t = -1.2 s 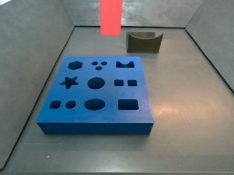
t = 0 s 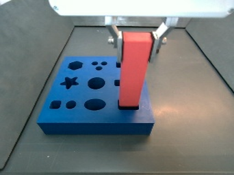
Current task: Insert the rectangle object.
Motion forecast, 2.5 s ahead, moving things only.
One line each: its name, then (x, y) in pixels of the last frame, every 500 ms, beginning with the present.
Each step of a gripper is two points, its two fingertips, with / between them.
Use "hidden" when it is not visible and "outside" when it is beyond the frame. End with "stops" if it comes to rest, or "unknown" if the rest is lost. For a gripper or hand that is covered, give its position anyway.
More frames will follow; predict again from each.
red rectangular peg: (133, 69) (133, 70) (134, 71) (133, 71) (130, 72) (135, 79)
robot gripper: (120, 62)/(151, 62) (119, 64)/(151, 63) (120, 65)/(151, 65) (119, 65)/(151, 65) (116, 66)/(148, 66) (122, 74)/(151, 73)

